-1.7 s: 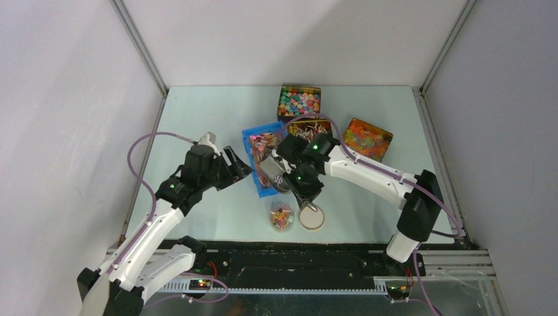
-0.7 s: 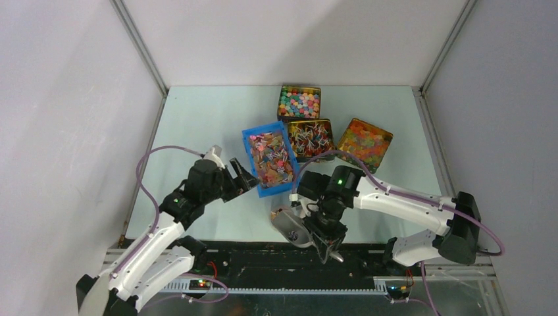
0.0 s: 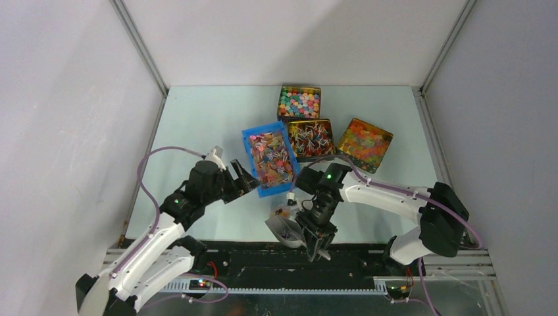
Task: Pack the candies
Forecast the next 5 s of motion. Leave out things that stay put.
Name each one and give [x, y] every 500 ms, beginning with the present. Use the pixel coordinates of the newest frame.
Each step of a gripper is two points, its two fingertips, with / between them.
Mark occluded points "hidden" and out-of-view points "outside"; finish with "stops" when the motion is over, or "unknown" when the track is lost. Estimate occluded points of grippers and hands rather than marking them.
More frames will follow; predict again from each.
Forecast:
metal scoop: [292, 235] [294, 233] [294, 231] [293, 231] [291, 231] [289, 230] [288, 230] [287, 230] [291, 230] [305, 214] [320, 199]
robot's left gripper: [245, 190]/[260, 182] [245, 191]/[261, 183] [245, 196]/[262, 188] [246, 199]/[262, 192] [245, 202]/[262, 194] [247, 202]/[263, 194] [248, 202]/[264, 195] [258, 217]/[272, 215] [260, 217]/[276, 215] [265, 186]/[279, 179] [253, 169]/[264, 162]
robot's right gripper: [311, 259]/[315, 259] [312, 257]/[316, 256] [312, 253]/[316, 254] [309, 253]/[313, 254] [303, 249]/[307, 251] [302, 248]/[306, 250] [299, 247]/[303, 249] [297, 246]/[301, 249] [303, 249]/[307, 251] [319, 239]/[323, 238] [331, 221]/[336, 220]

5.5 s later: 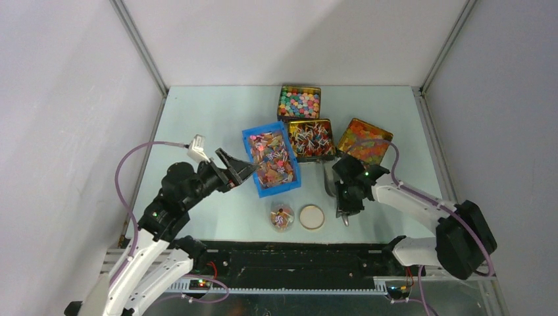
metal scoop: [334, 186] [342, 186] [349, 187] stops
round gold lid: [311, 216] [311, 216] [311, 216] [311, 216] hidden [313, 216] [316, 217] [319, 211] [311, 185] [302, 181] [298, 180]
robot's left gripper: [244, 172]/[258, 164] [246, 168]/[260, 160] [245, 165]/[259, 158] [245, 166]/[259, 159] [244, 167]/[258, 160] [242, 169]/[256, 161] [240, 169]/[254, 161] [235, 166]/[251, 162] [243, 162]/[258, 175] [279, 169]/[288, 196] [284, 166]/[296, 194]
robot's right gripper: [339, 215]/[343, 215] [345, 214]/[350, 214] [338, 208]/[359, 211] [320, 211]/[342, 205] [310, 230]/[324, 219] [308, 228]/[314, 222] [308, 225]/[308, 225] [310, 218]/[310, 218] [307, 183]/[307, 183] [299, 182]/[299, 182] [297, 177]/[297, 177]

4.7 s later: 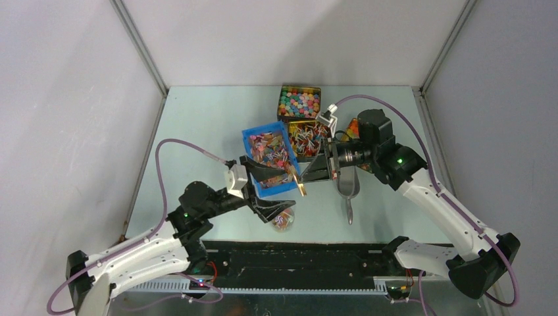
round gold lid: [298, 181] [297, 180] [297, 179] [296, 178] [296, 178] [296, 178] [293, 181] [286, 186] [282, 199] [283, 209] [282, 213]
robot's left gripper: [285, 171]/[295, 199] [283, 164]/[296, 191] [287, 164]/[300, 191] [289, 168]/[301, 195] [290, 166]/[303, 192] [291, 166]/[303, 193] [292, 168]/[303, 192] [283, 173]/[294, 196] [273, 190]/[284, 211] [279, 194]/[291, 213] [273, 203]/[284, 223]
robot's right gripper: [298, 180]/[298, 180] [297, 176]/[297, 176] [297, 176]/[297, 176] [297, 176]/[297, 176] [297, 176]/[297, 176] [297, 177]/[297, 177] [297, 178]/[297, 177] [299, 176]/[304, 176] [312, 176]/[327, 178] [329, 183]/[348, 189] [337, 186]/[357, 193]

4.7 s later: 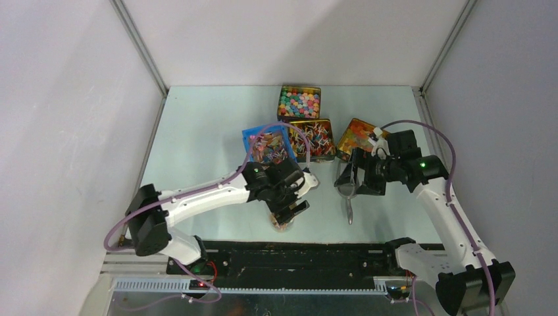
robot's left gripper: [277, 200]/[288, 220] [272, 203]/[284, 223] [276, 204]/[287, 224] [277, 206]/[288, 226] [275, 208]/[286, 228] [275, 209]/[287, 228] [275, 208]/[288, 227] [272, 205]/[286, 226] [270, 209]/[284, 230] [265, 212]/[280, 232] [257, 213]/[275, 231]

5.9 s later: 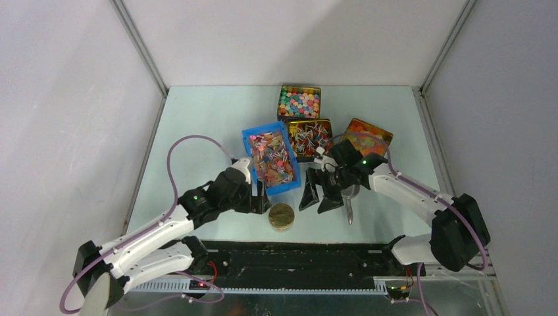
clear candy jar: [281, 217] [281, 217] [281, 217] [281, 217] [281, 217] [281, 217] [281, 217] [281, 217] [281, 217] [285, 217] [295, 217]
round gold lid: [281, 215] [281, 215] [281, 215] [281, 215] [281, 215] [281, 215] [281, 215] [282, 215] [282, 215] [285, 215] [295, 214]
robot's left gripper: [250, 201]/[270, 204] [258, 219]/[272, 217] [263, 218]/[272, 216] [263, 220]/[274, 217] [262, 220]/[275, 218] [267, 223]/[275, 221] [271, 223]/[276, 221] [267, 221]/[276, 219] [270, 218]/[275, 217] [273, 217]/[277, 216] [286, 213]/[290, 213]
robot's right gripper: [300, 208]/[317, 211] [293, 214]/[305, 220] [290, 216]/[300, 221] [289, 215]/[300, 222] [289, 215]/[301, 222] [289, 216]/[300, 223] [289, 218]/[297, 223] [289, 219]/[295, 223] [289, 219]/[294, 223] [292, 219]/[296, 222] [303, 218]/[308, 222]

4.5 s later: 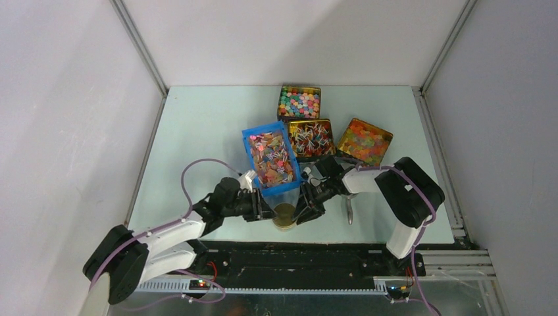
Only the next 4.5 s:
clear candy jar: [284, 217] [295, 217] [302, 216] stops
round gold lid: [284, 215] [295, 214] [302, 213] [302, 214] [302, 214] [302, 214] [302, 214] [305, 214] stops
robot's left gripper: [273, 217]/[277, 216] [286, 213]/[289, 213] [278, 213]/[293, 215] [257, 184]/[276, 191] [260, 198]/[275, 215] [273, 213]/[284, 233] [286, 216]/[296, 237] [297, 213]/[307, 234] [301, 210]/[312, 230] [305, 210]/[314, 228]
robot's right gripper: [292, 219]/[296, 222] [303, 218]/[308, 222] [306, 213]/[320, 220] [307, 203]/[324, 209] [311, 203]/[329, 208] [314, 202]/[333, 207] [317, 201]/[336, 206] [319, 200]/[338, 205] [321, 201]/[340, 205] [327, 196]/[347, 198]

